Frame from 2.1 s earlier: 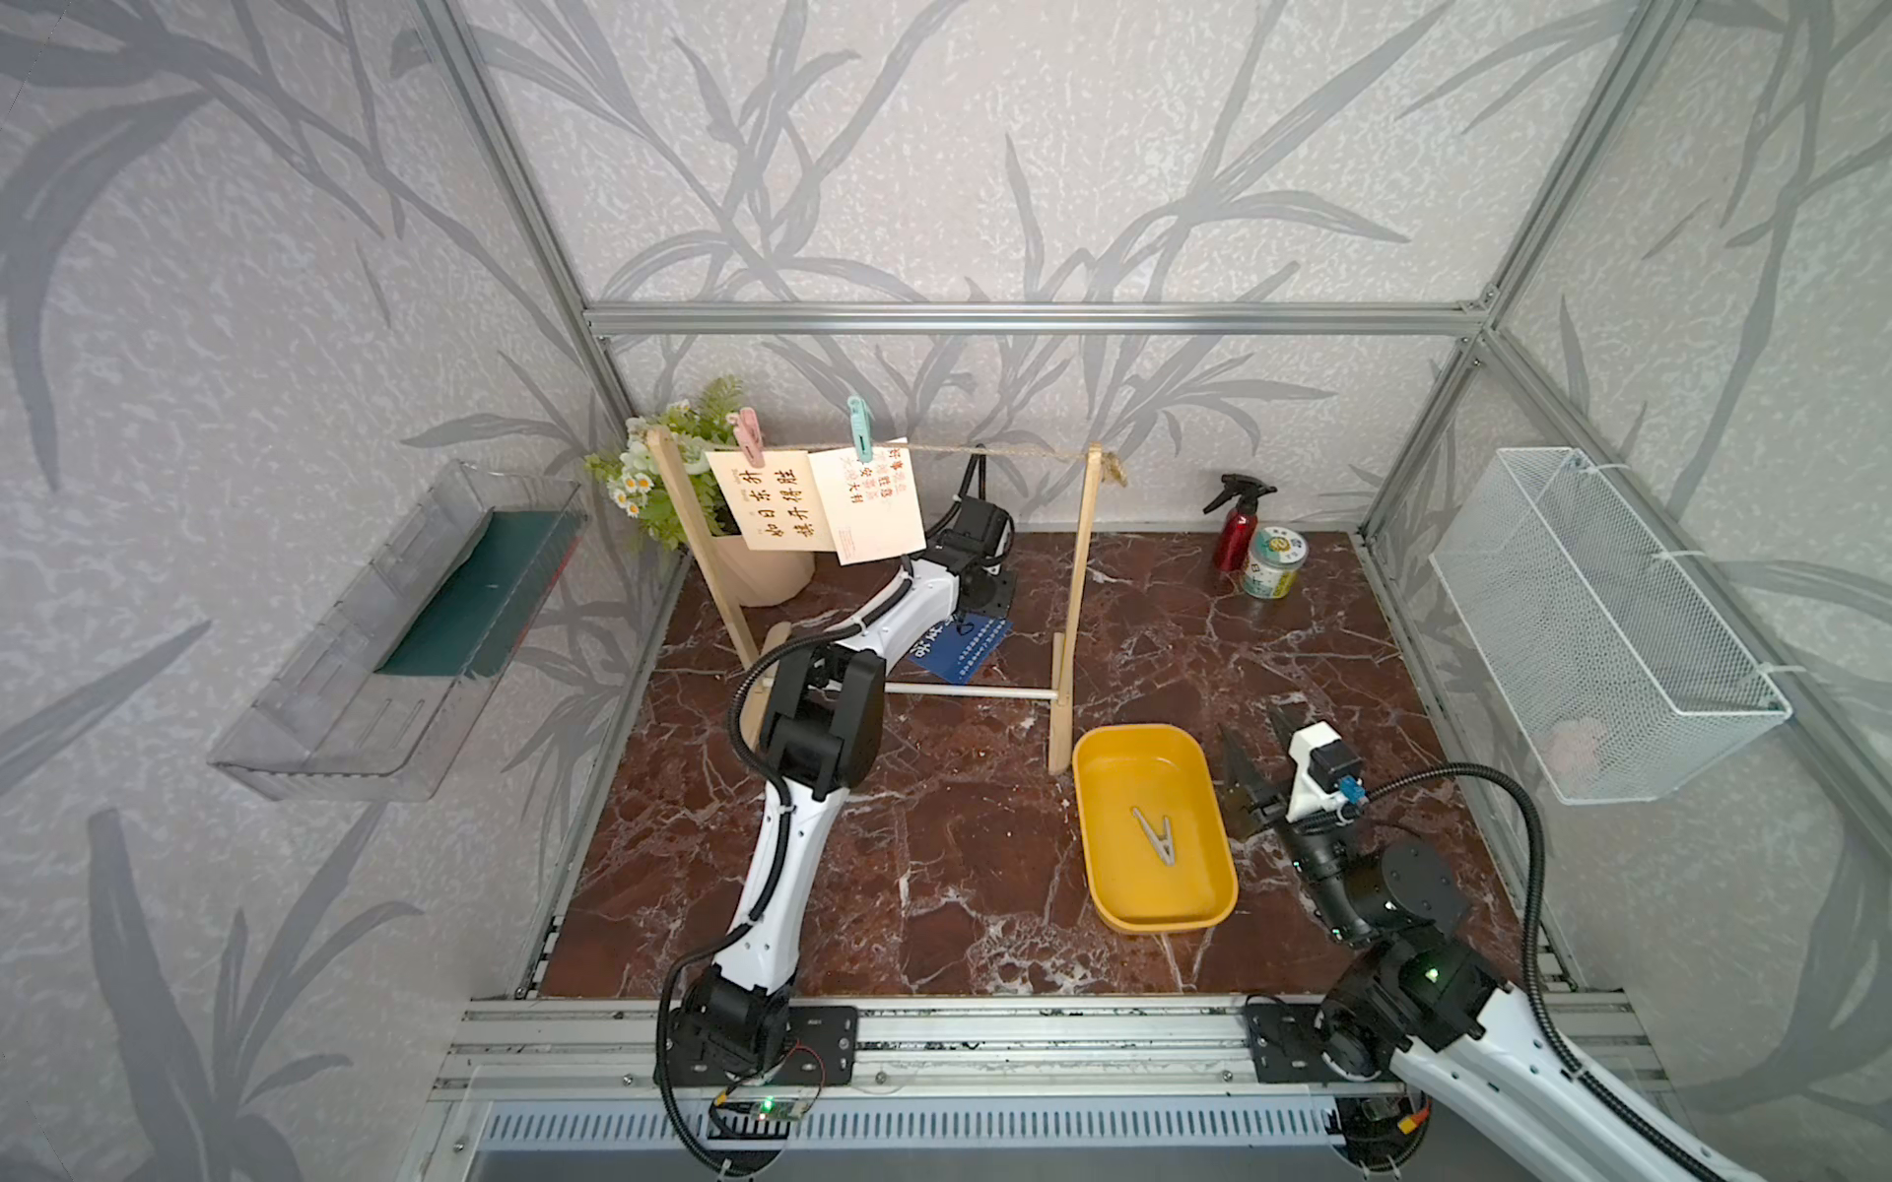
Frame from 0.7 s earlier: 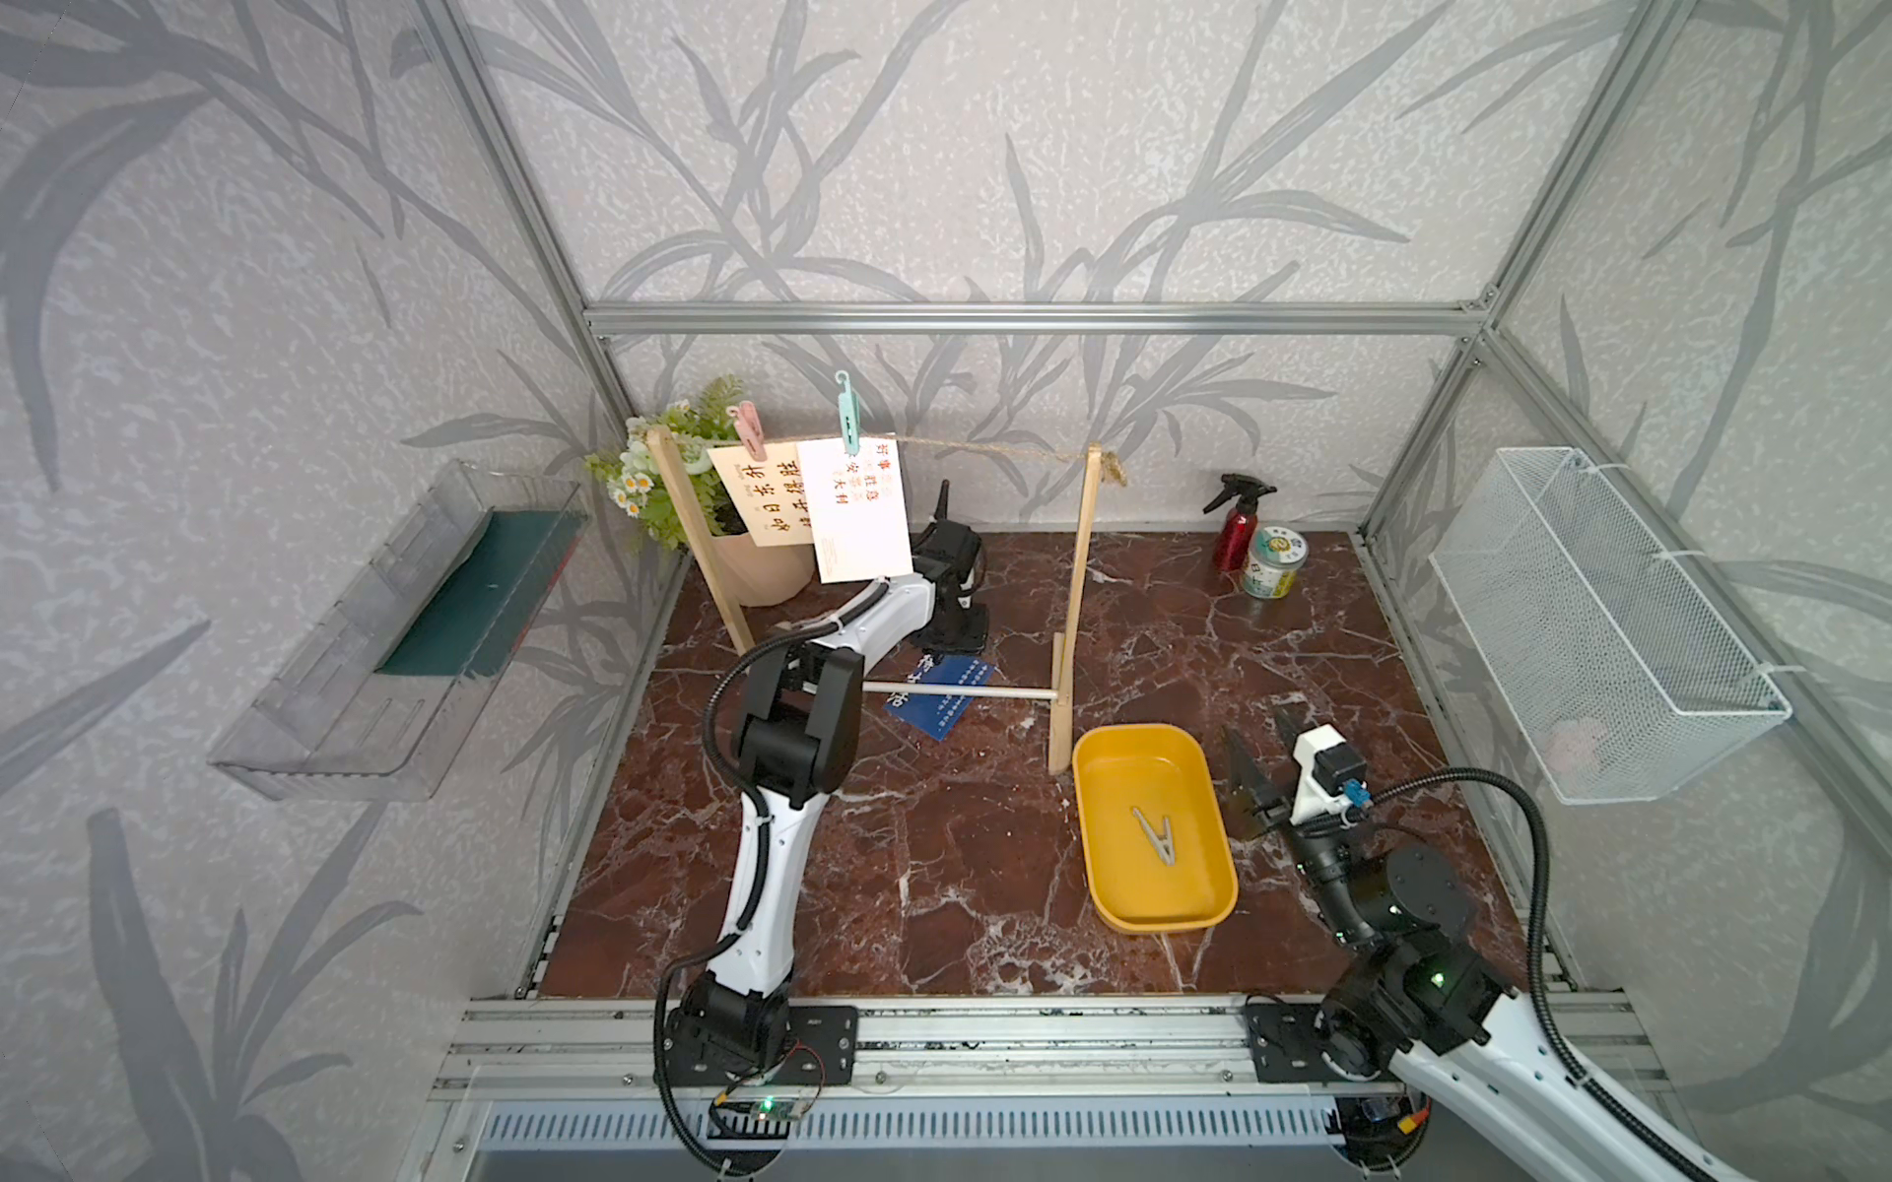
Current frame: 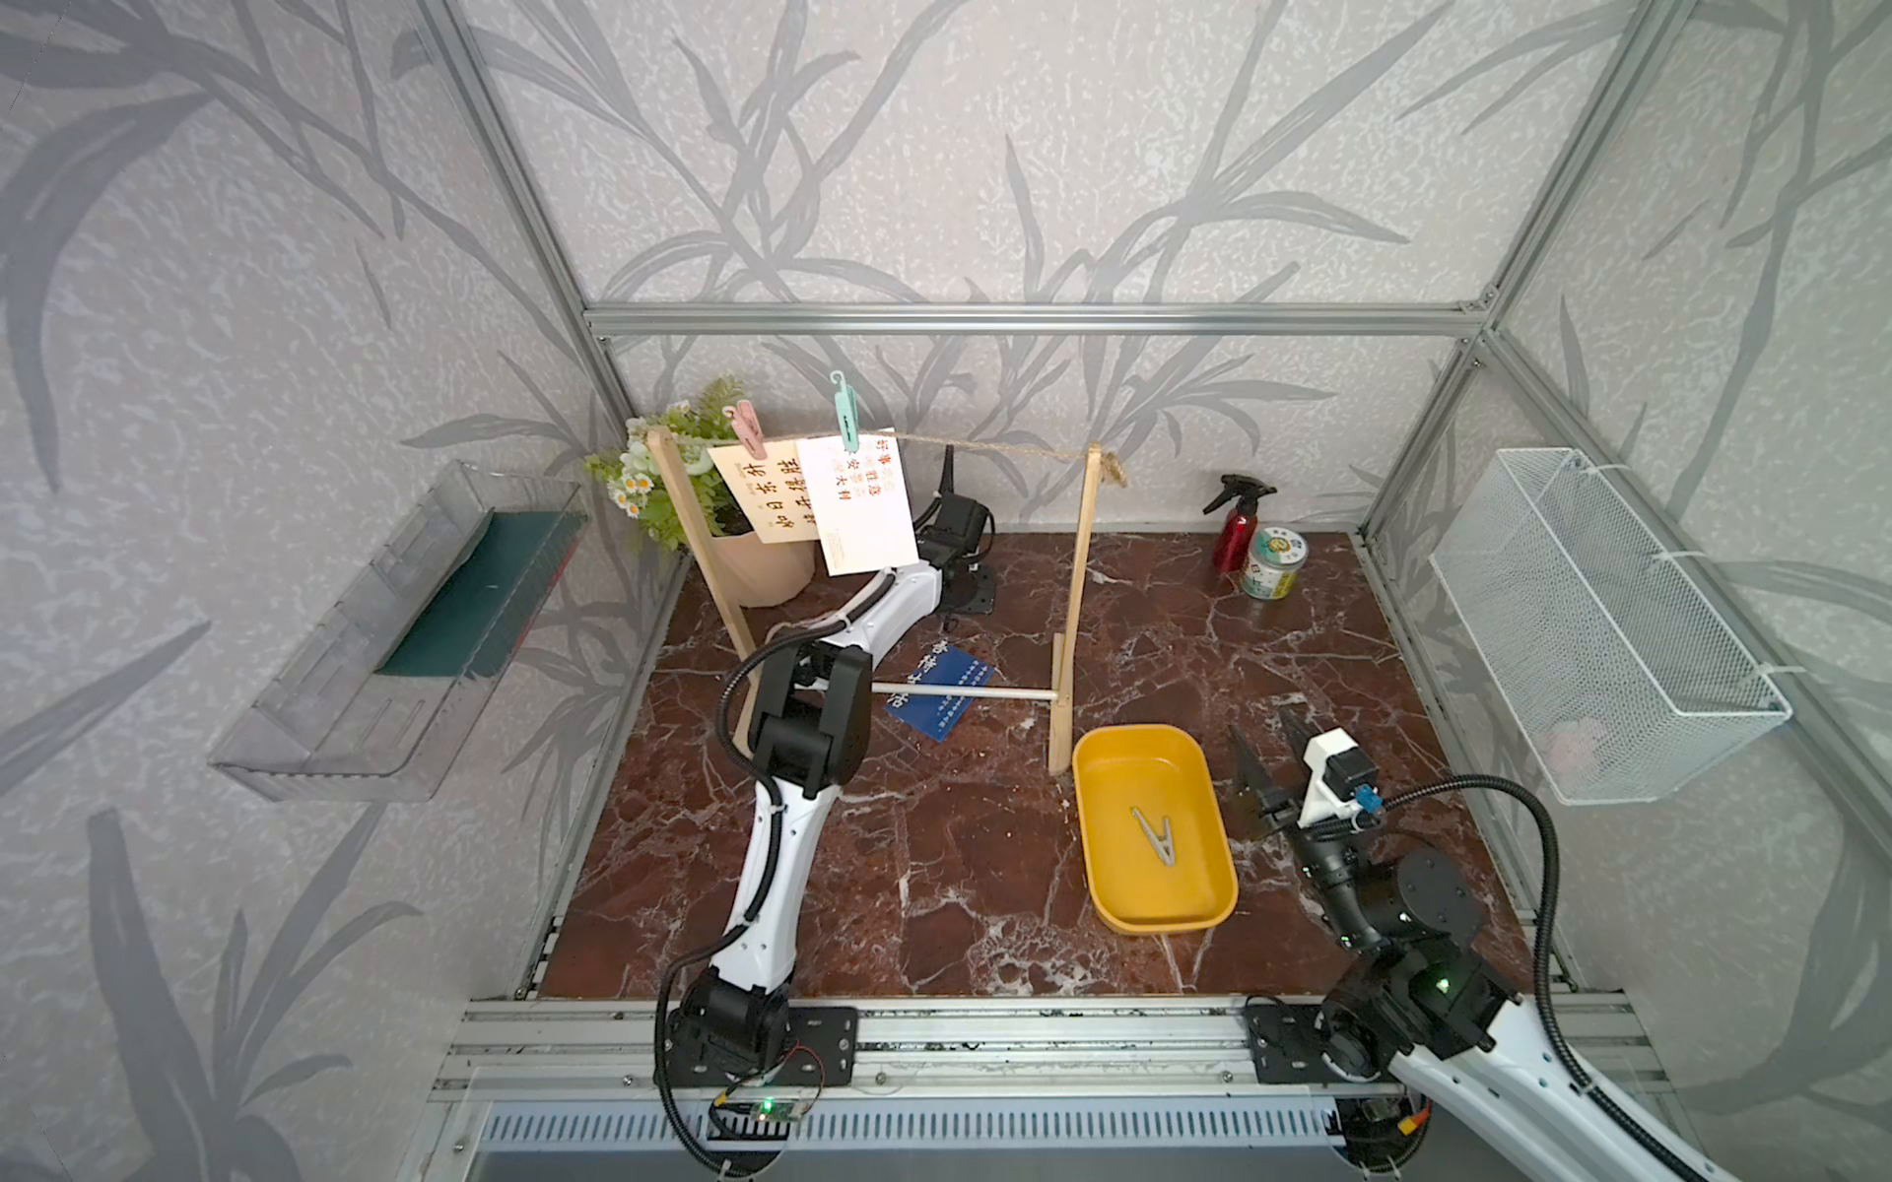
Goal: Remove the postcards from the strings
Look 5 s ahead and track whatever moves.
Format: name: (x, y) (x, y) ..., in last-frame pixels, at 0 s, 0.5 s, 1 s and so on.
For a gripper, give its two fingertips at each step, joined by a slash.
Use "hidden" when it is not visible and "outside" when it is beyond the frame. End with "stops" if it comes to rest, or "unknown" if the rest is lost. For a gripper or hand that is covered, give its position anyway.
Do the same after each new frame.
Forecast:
blue postcard: (937, 689) (937, 691) (932, 711) (933, 715) (934, 718) (937, 721) (937, 721) (937, 721) (953, 757) (958, 798) (958, 798)
robot's left gripper: (958, 596)/(986, 598) (953, 636)/(978, 638) (940, 659)/(966, 660) (959, 641)/(987, 643) (981, 664)/(1012, 669) (894, 713)/(955, 714) (902, 726)/(941, 729) (910, 717)/(947, 721) (925, 762)/(963, 763) (928, 792)/(971, 791) (881, 694)/(928, 691)
robot's right gripper: (1227, 726)/(1276, 708) (1229, 727)/(1278, 709) (1222, 727)/(1272, 709) (1221, 726)/(1270, 708) (1221, 727)/(1270, 709) (1211, 727)/(1259, 710) (1219, 727)/(1267, 710) (1214, 728)/(1263, 711) (1225, 727)/(1275, 709) (1215, 729)/(1265, 711) (1086, 685)/(1128, 656)

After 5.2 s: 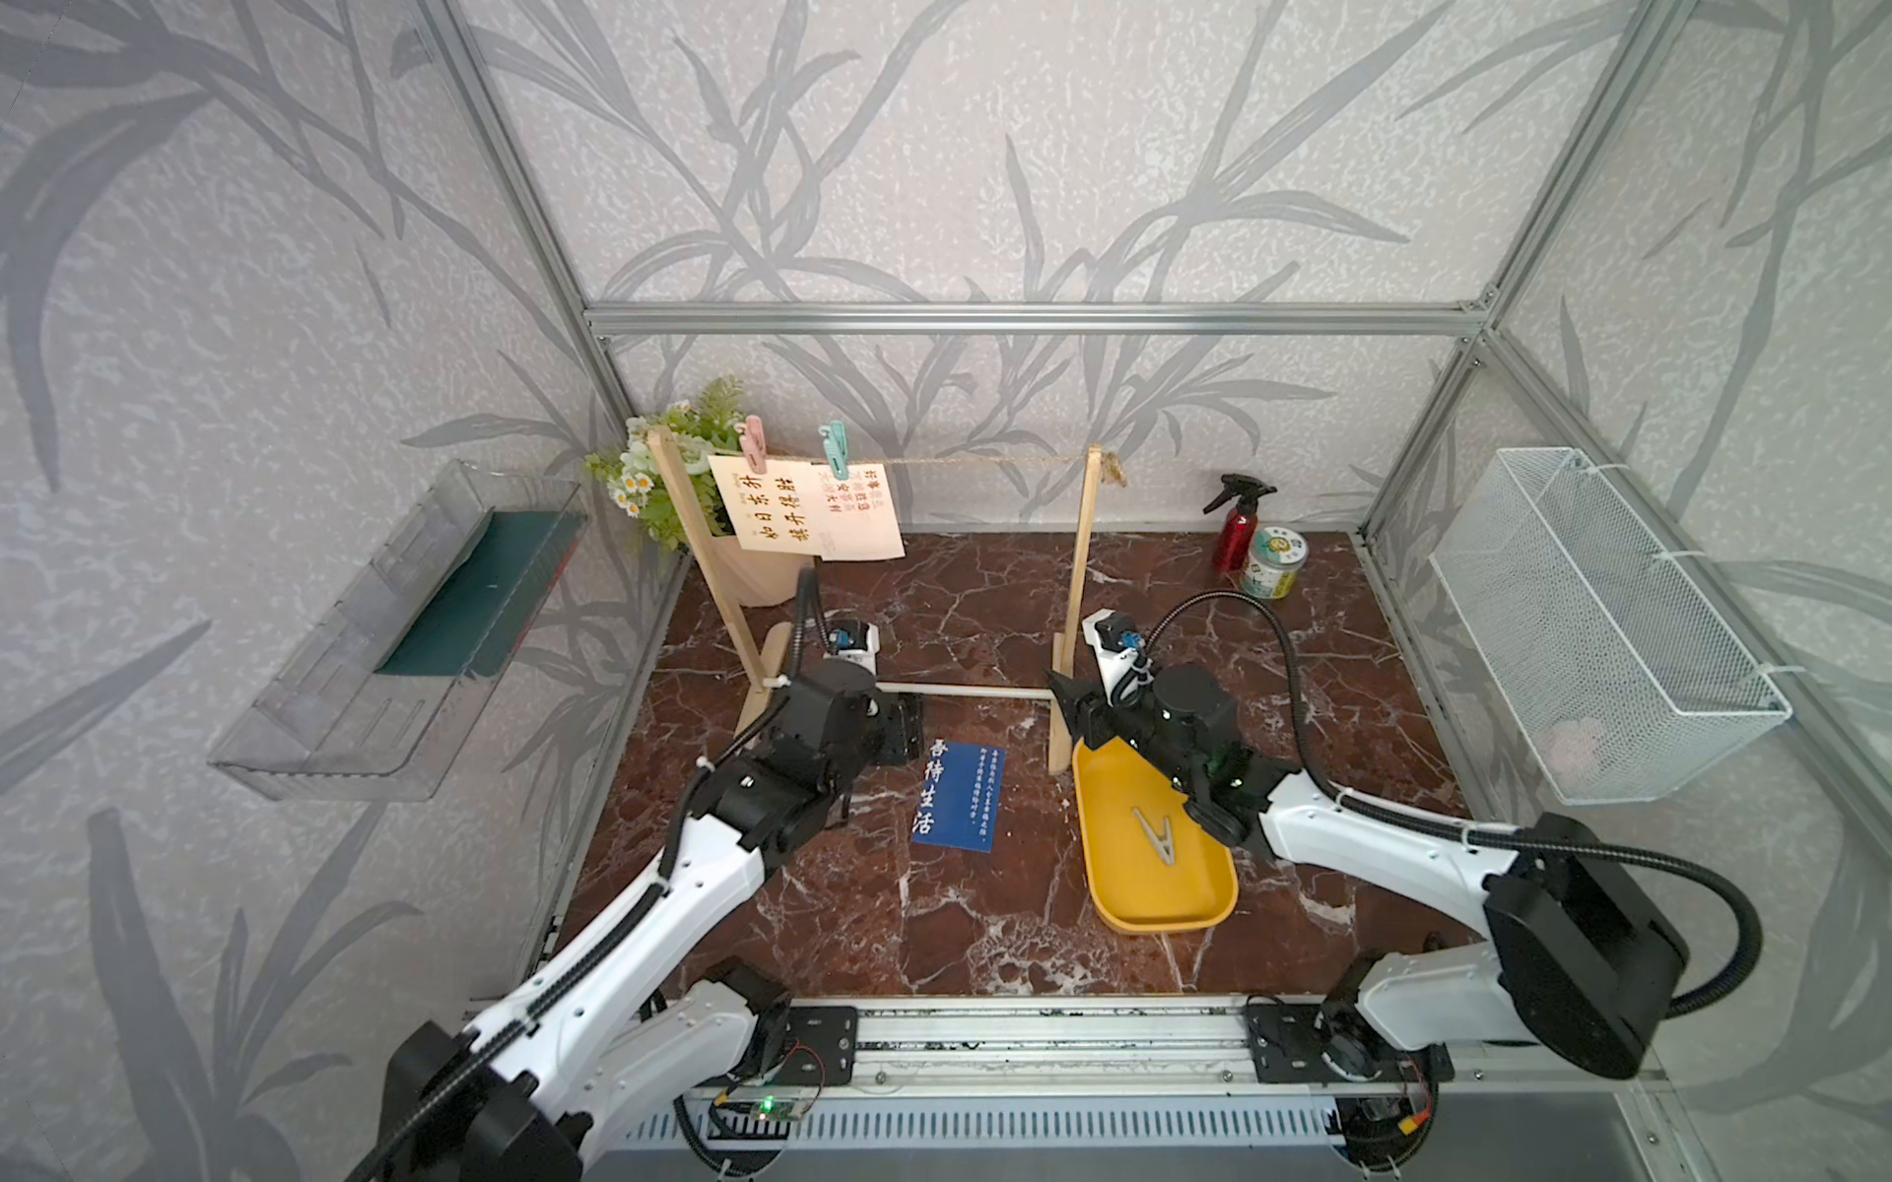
white postcard with red writing: (851, 511) (856, 511) (878, 507) (897, 507) stops
teal clothespin: (834, 449) (842, 447) (864, 444) (885, 443) (890, 443) (890, 443) (890, 443) (890, 443) (890, 443) (890, 443) hidden
cream postcard with brown calligraphy: (769, 505) (775, 505) (797, 503) (814, 504) stops
pink clothespin: (751, 443) (759, 443) (782, 441) (802, 440) (807, 440) (807, 440) (807, 440) (807, 440) hidden hidden hidden
wooden rack with string: (893, 594) (897, 594) (916, 592) (935, 590) stops
robot's left gripper: (865, 700)/(920, 699) (850, 650)/(905, 648) (834, 642)/(888, 639) (846, 608)/(896, 610) (848, 568)/(896, 575) (862, 534)/(901, 545) (878, 526)/(905, 536) (856, 489)/(896, 514) (886, 372)/(927, 413) (884, 363)/(916, 396) (890, 380)/(920, 417)
robot's right gripper: (1047, 669)/(1089, 645) (1056, 612)/(1104, 598) (1089, 594)/(1135, 585) (1099, 581)/(1146, 568) (1122, 575)/(1168, 549) (1083, 524)/(1122, 473) (927, 482)/(961, 435) (953, 579)/(986, 540) stops

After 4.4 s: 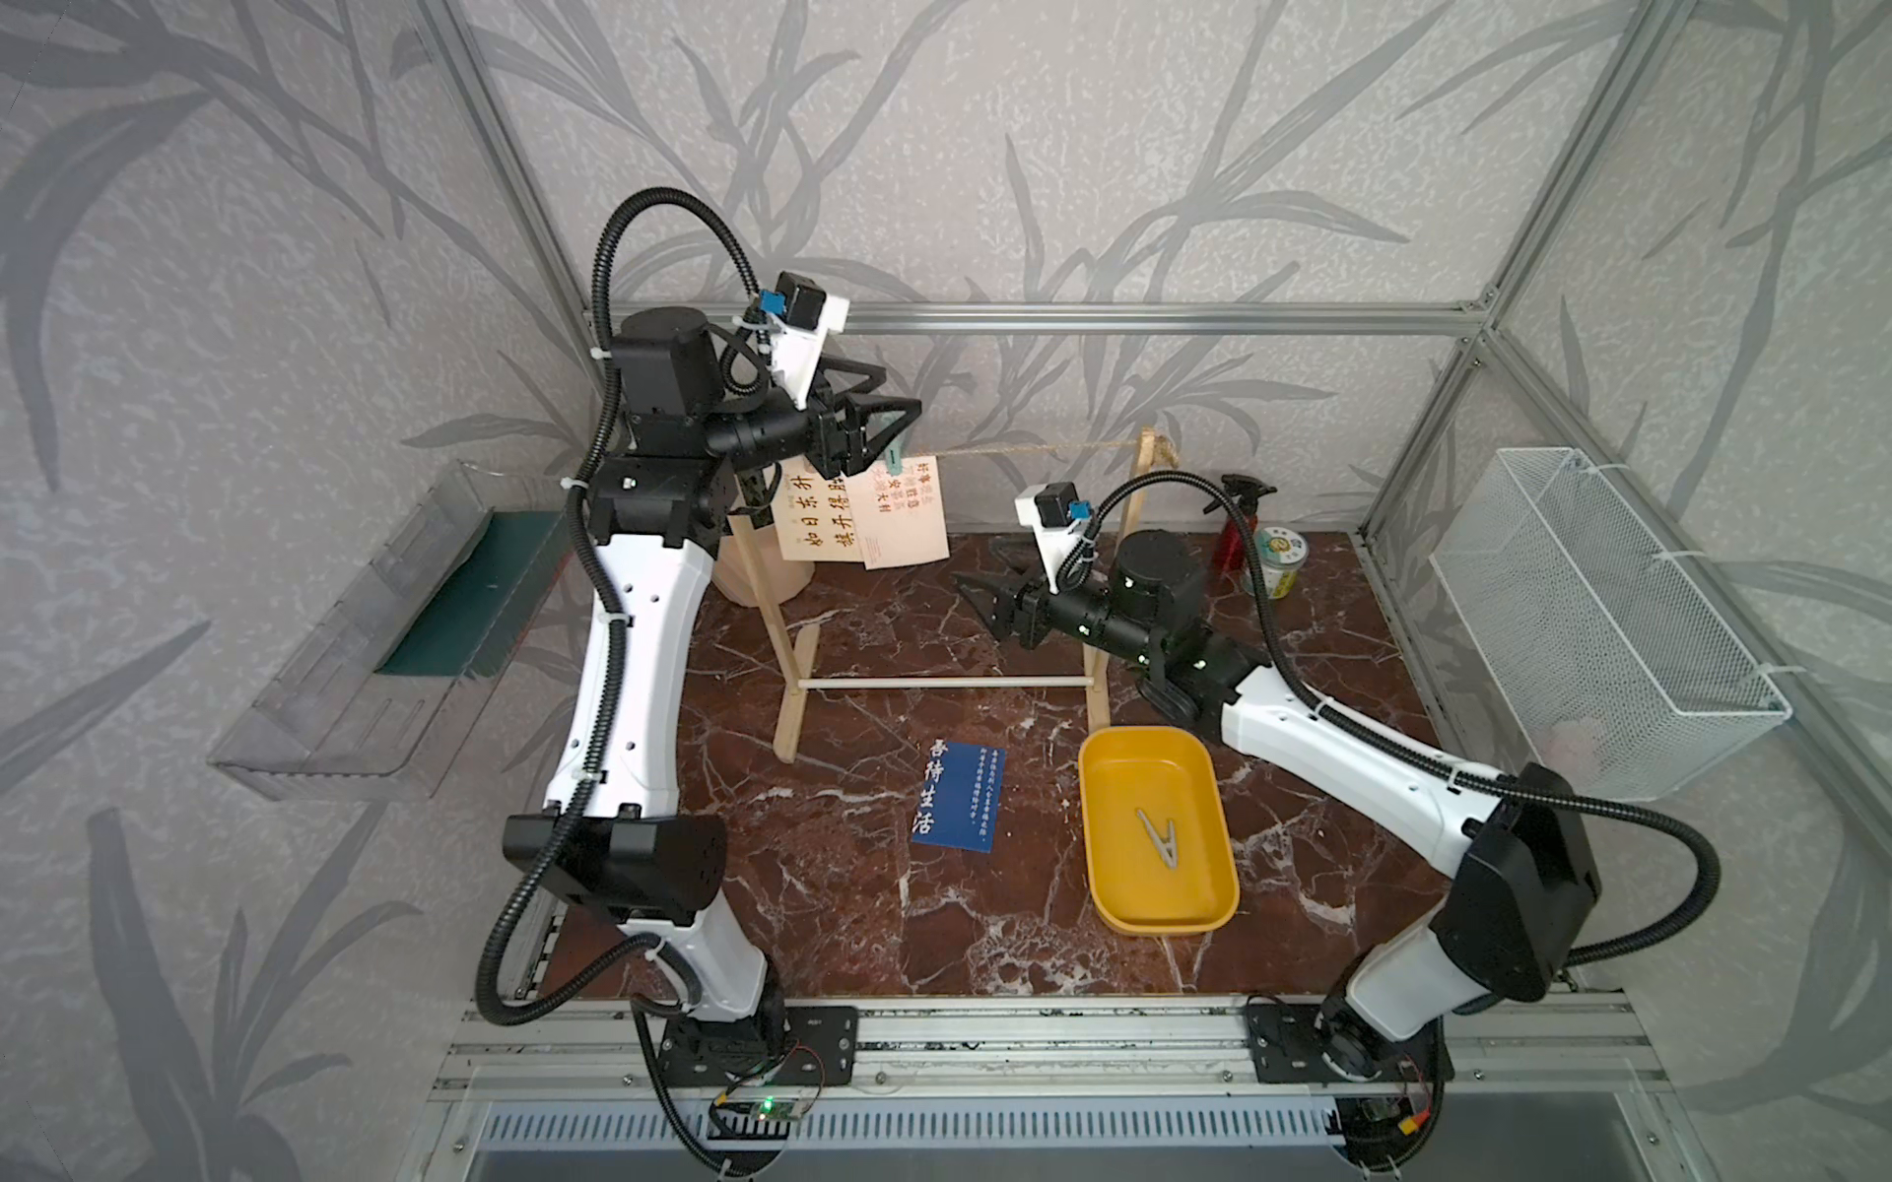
robot's left gripper: (886, 374)/(919, 407) (890, 374)/(920, 410) (899, 404)/(922, 435) (892, 364)/(922, 402) (841, 415)/(889, 461) (855, 569)/(890, 587) (861, 596)/(894, 611) (872, 595)/(902, 608) (886, 571)/(913, 587) stops
robot's right gripper: (954, 576)/(989, 544) (945, 585)/(980, 554) (942, 581)/(978, 550) (963, 553)/(999, 514) (887, 390)/(930, 338) (881, 429)/(920, 390) (867, 440)/(906, 399) (862, 446)/(892, 412) (864, 445)/(883, 421) stops

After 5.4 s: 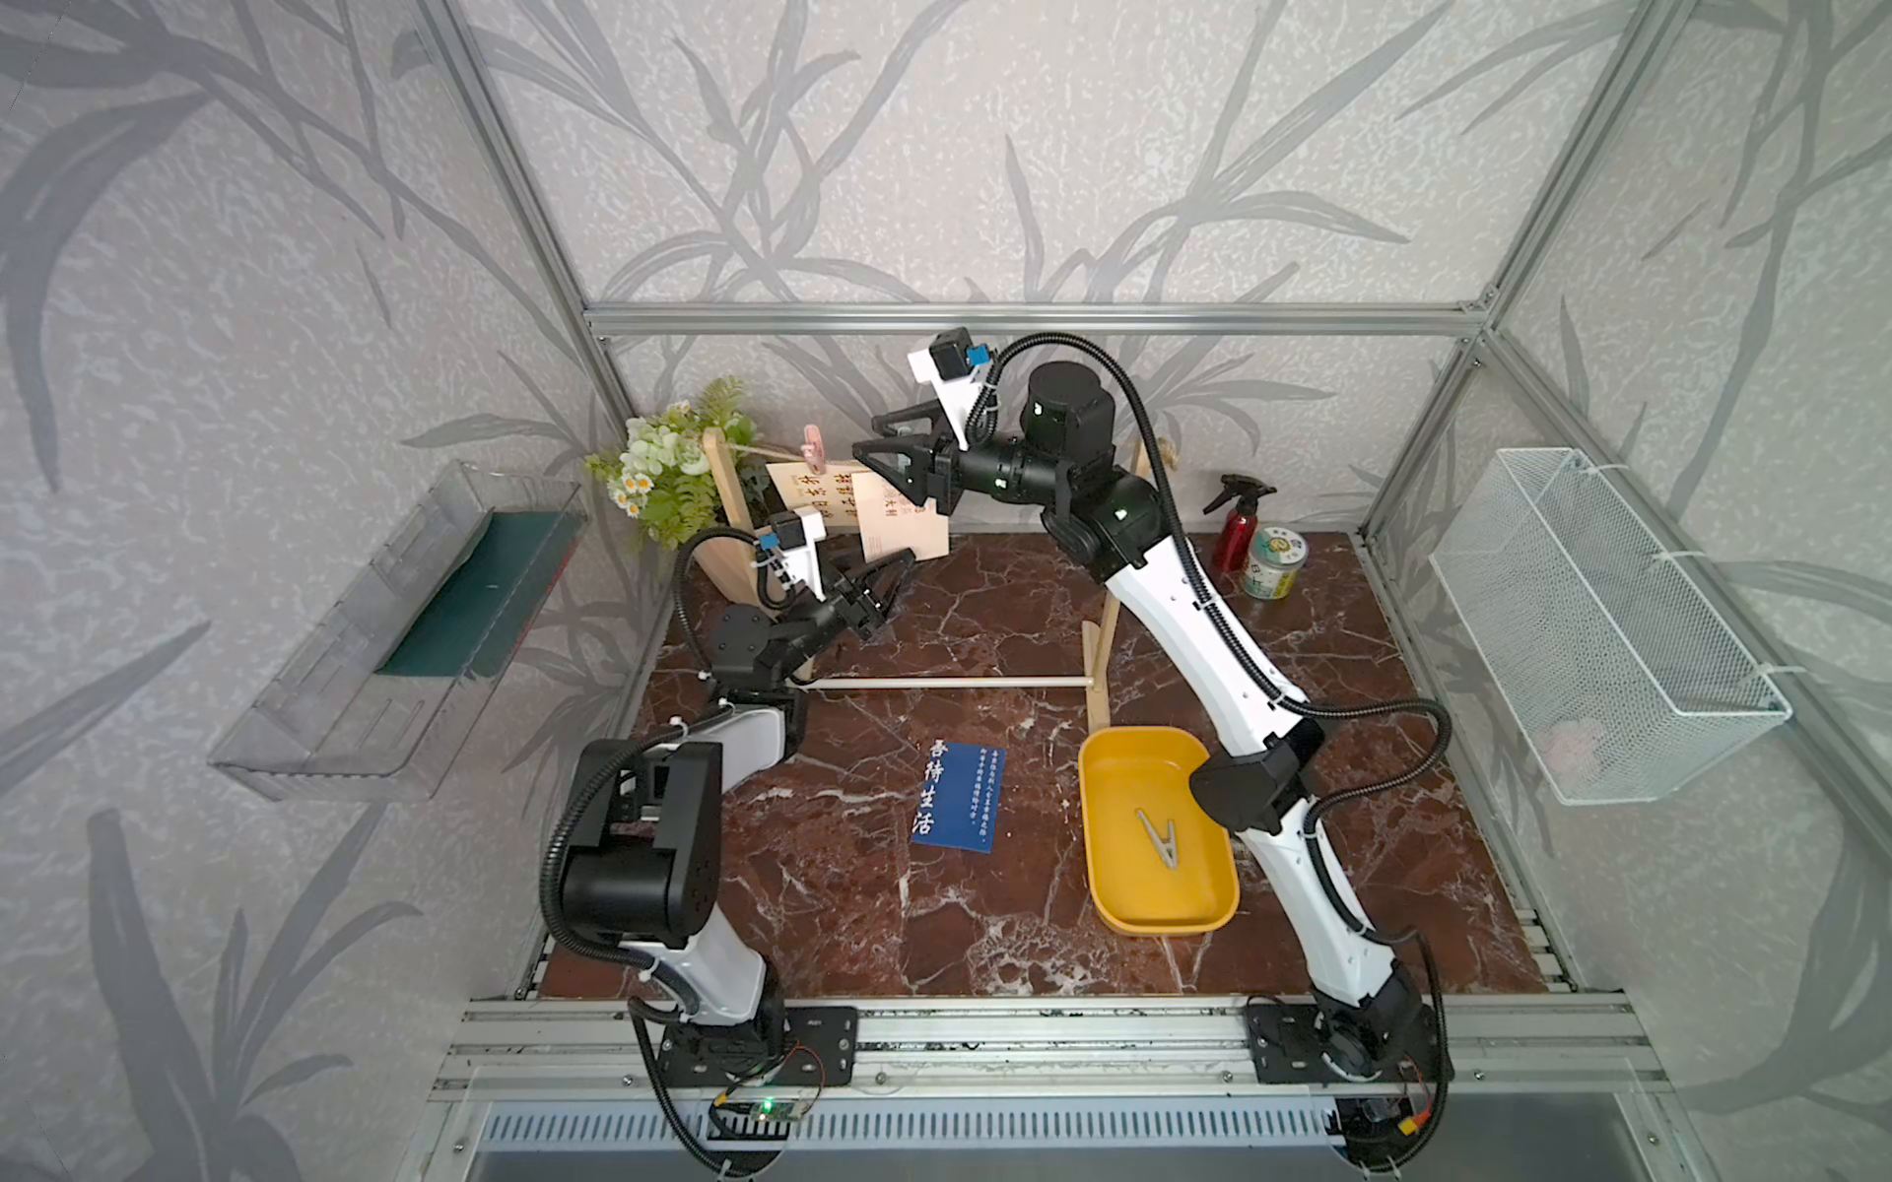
robot's right gripper: (854, 449)/(872, 425) (856, 445)/(874, 421) (875, 445)/(905, 404) (905, 446)/(931, 401) (922, 444)/(937, 400) (900, 456)/(915, 413) (893, 452)/(907, 422) (895, 449)/(901, 435) stops

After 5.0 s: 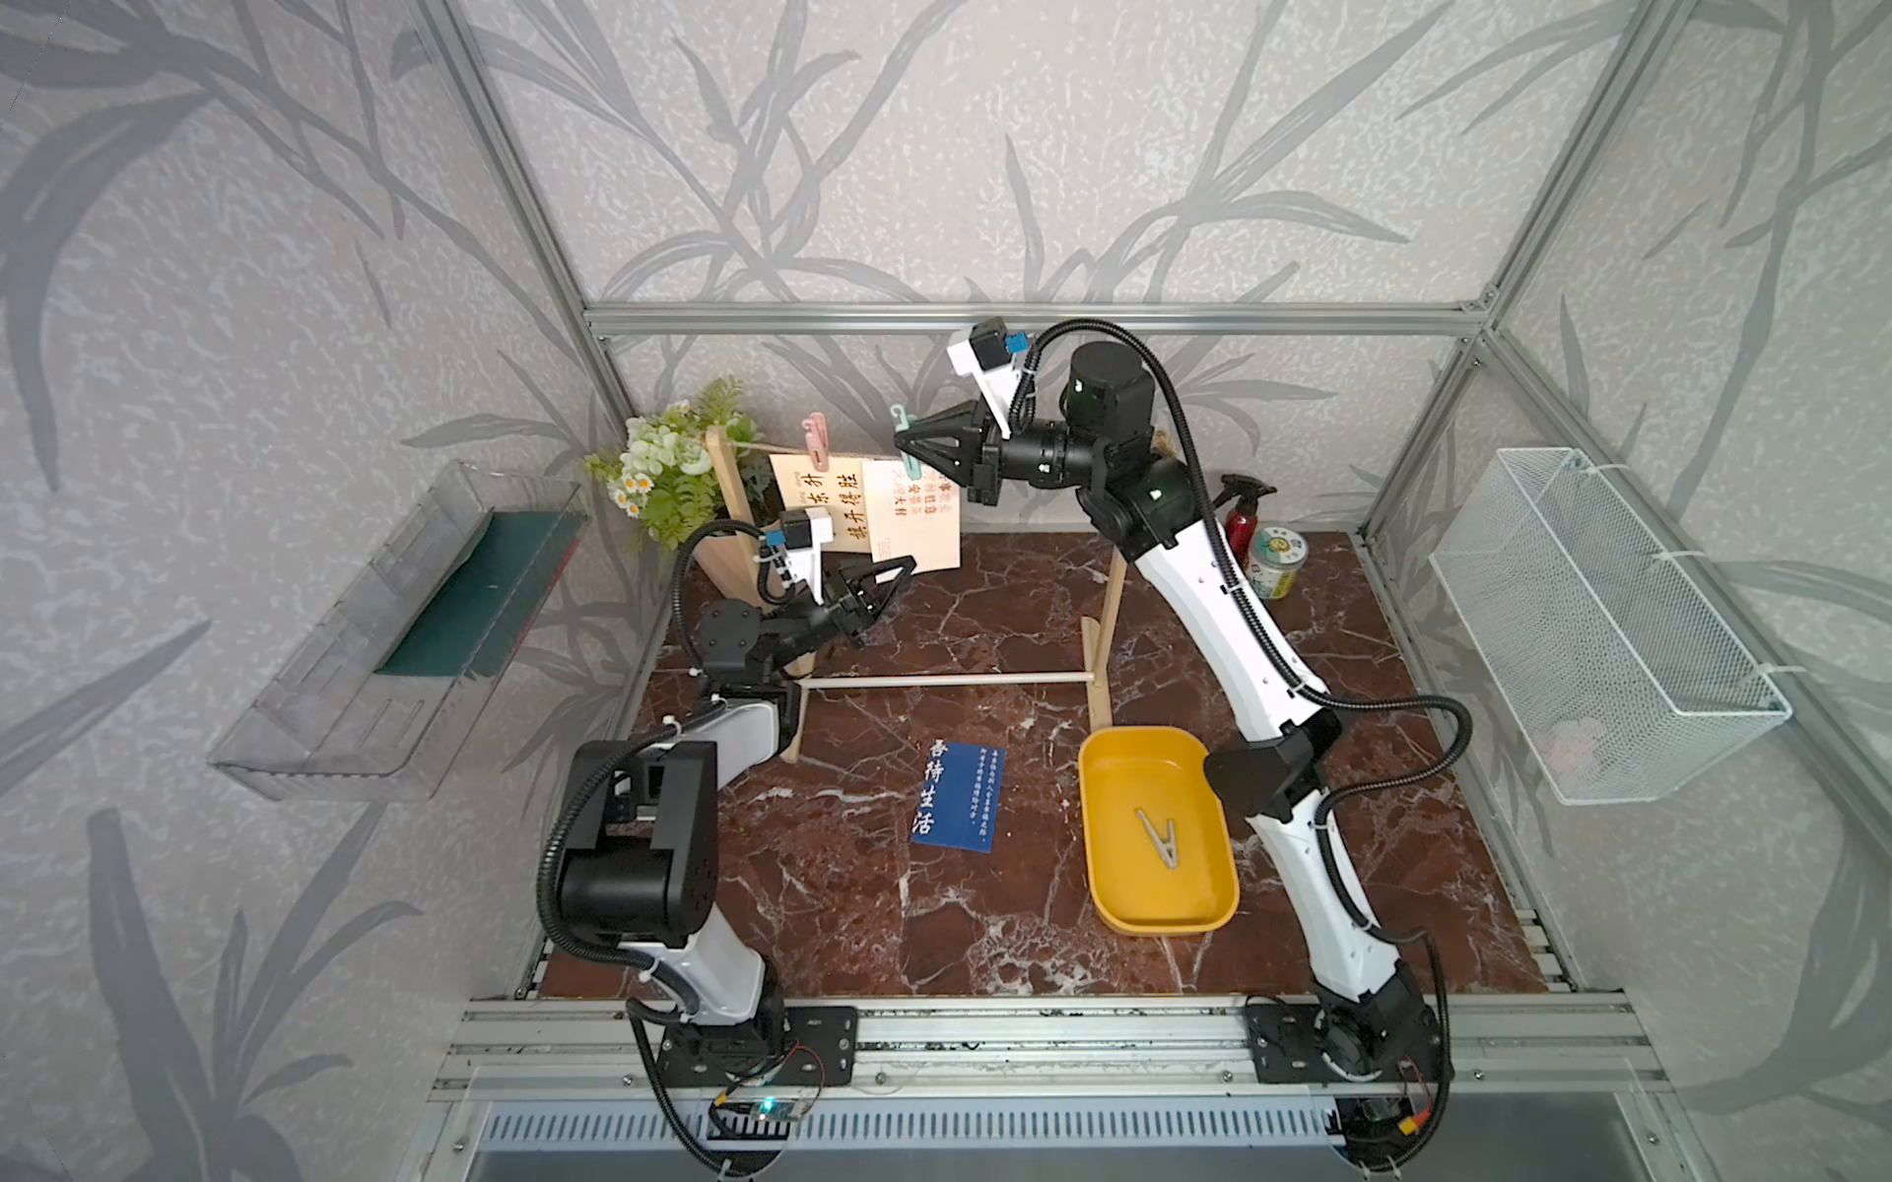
white postcard with red writing: (913, 517) (911, 517) (911, 517) (911, 517) (911, 517) (911, 520) (911, 522) (911, 523) (909, 528) (928, 550) (967, 587)
teal clothespin: (905, 443) (902, 443) (899, 446) (899, 441) (899, 435) (896, 441) (897, 447) (898, 451) (900, 435) (915, 419) (940, 413)
robot's left gripper: (911, 559)/(911, 560) (910, 558)/(911, 559) (910, 560)/(911, 560) (911, 561)/(911, 562) (912, 563)/(912, 563) (913, 564)/(913, 565) (912, 564)/(912, 565) (912, 564)/(912, 565) (911, 571)/(911, 571) (918, 588)/(918, 589) (968, 637)/(968, 638)
robot's right gripper: (894, 440)/(896, 436) (890, 440)/(892, 436) (882, 447)/(895, 417) (907, 431)/(931, 392) (887, 450)/(911, 416) (875, 450)/(889, 422) (878, 445)/(886, 429) (880, 444)/(884, 434) (882, 428)/(886, 418) (892, 403)/(898, 392) (920, 401)/(926, 388)

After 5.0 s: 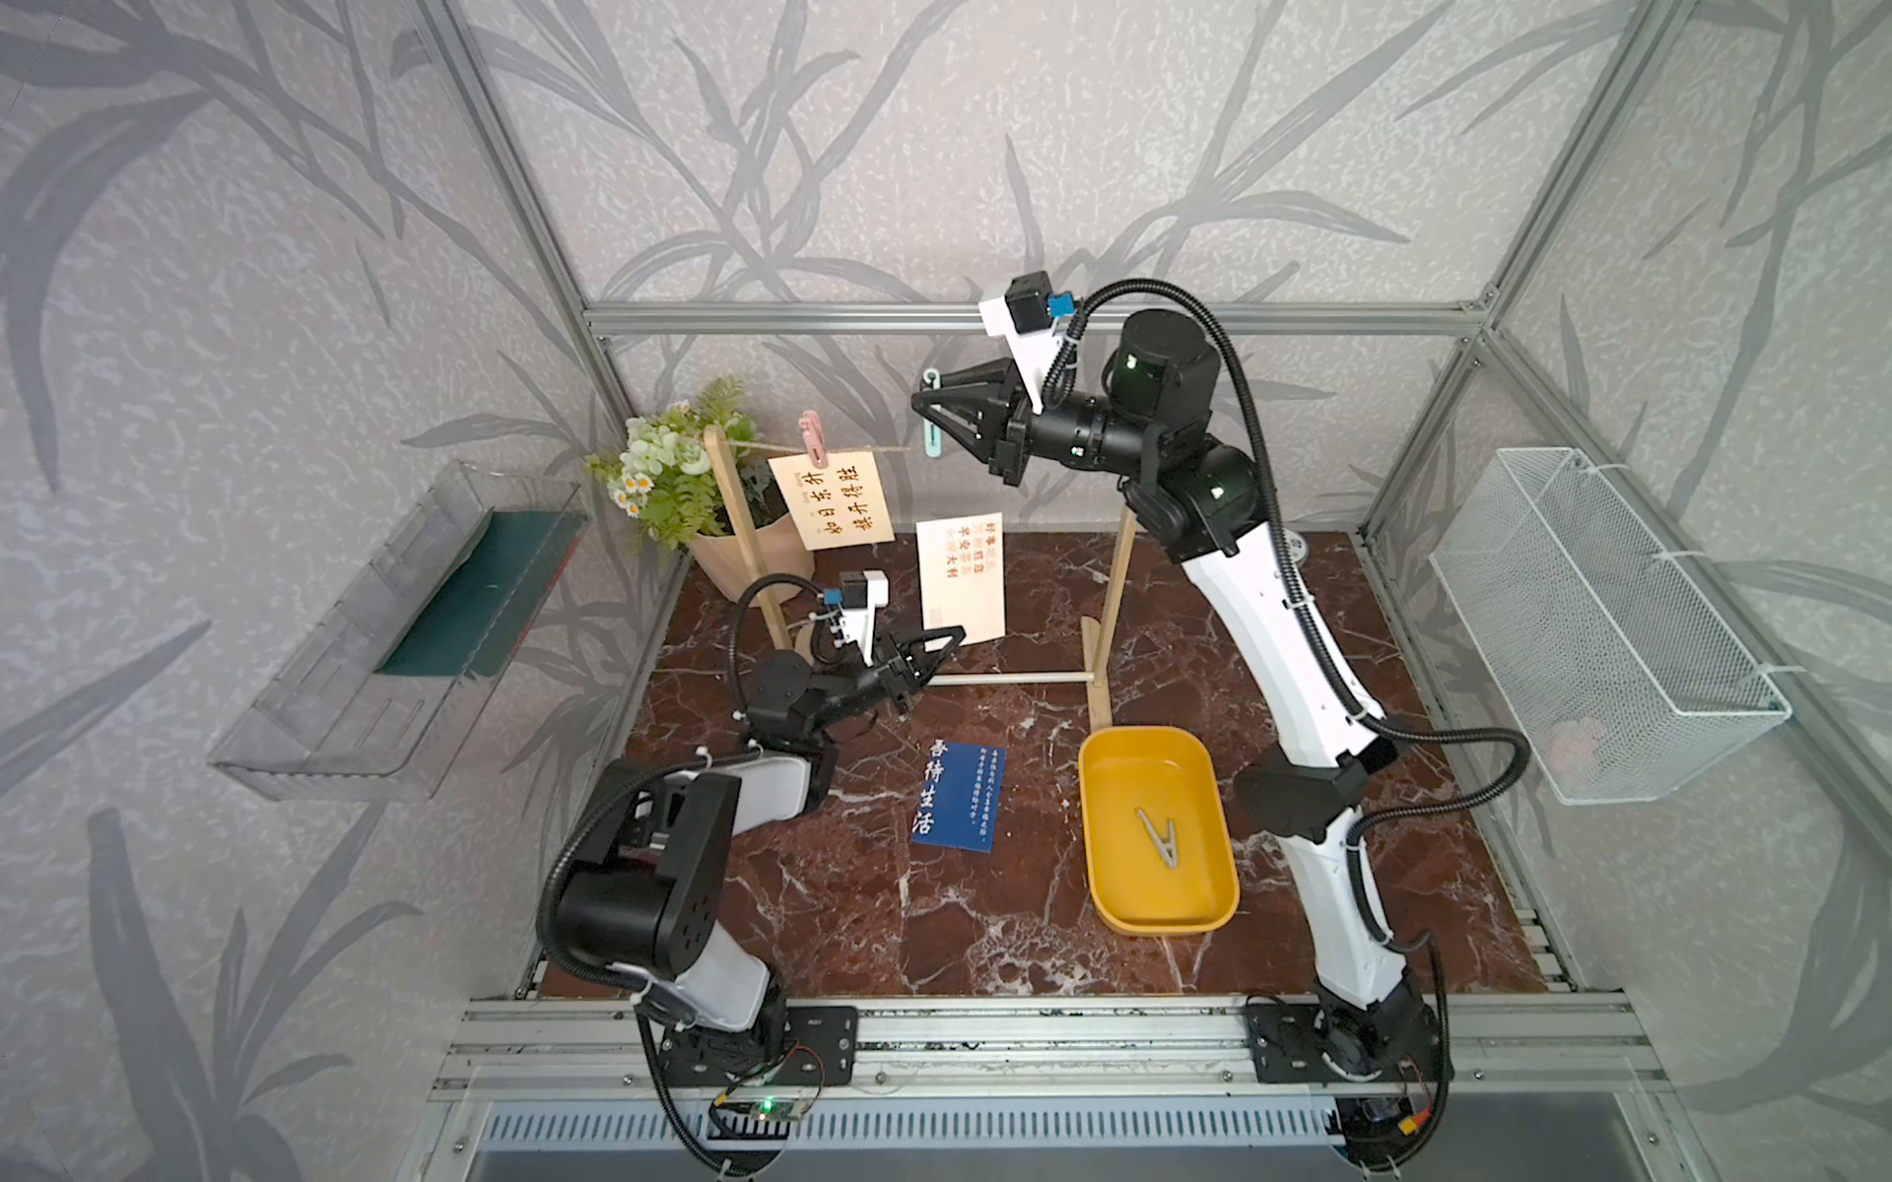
white postcard with red writing: (961, 579) (956, 700) (966, 770) (982, 802) stops
teal clothespin: (931, 414) (1088, 619) (1132, 737) (1127, 775) stops
cream postcard with brown calligraphy: (831, 499) (827, 499) (828, 499) (828, 499) (828, 499) (828, 497) (831, 496) (857, 495) (880, 493) (892, 491) (909, 489)
pink clothespin: (813, 437) (813, 437) (813, 437) (813, 437) (813, 437) (813, 436) (817, 434) (844, 433) (869, 431) (886, 429) (905, 423)
wooden rack with string: (940, 588) (940, 588) (940, 588) (940, 588) (940, 588) (940, 587) (944, 585) (970, 583) (992, 582) (1004, 580) (1021, 576)
robot's left gripper: (963, 631)/(964, 632) (966, 764)/(967, 764) (959, 846)/(960, 846) (918, 837)/(959, 821) (854, 731)/(920, 722) (821, 653)/(883, 648) (780, 587)/(851, 587) (758, 578)/(834, 582) (763, 532)/(840, 542) (801, 517)/(866, 534) (827, 504)/(884, 524)
robot's right gripper: (914, 401)/(920, 390) (1086, 625)/(1096, 610) (1136, 766)/(1148, 759) (1110, 803)/(1158, 776) (1106, 690)/(1166, 672) (1076, 614)/(1130, 601) (1100, 591)/(1144, 584) (1117, 580)/(1151, 575) (1152, 576)/(1185, 572) (1175, 576)/(1206, 573) (1195, 569)/(1236, 562)

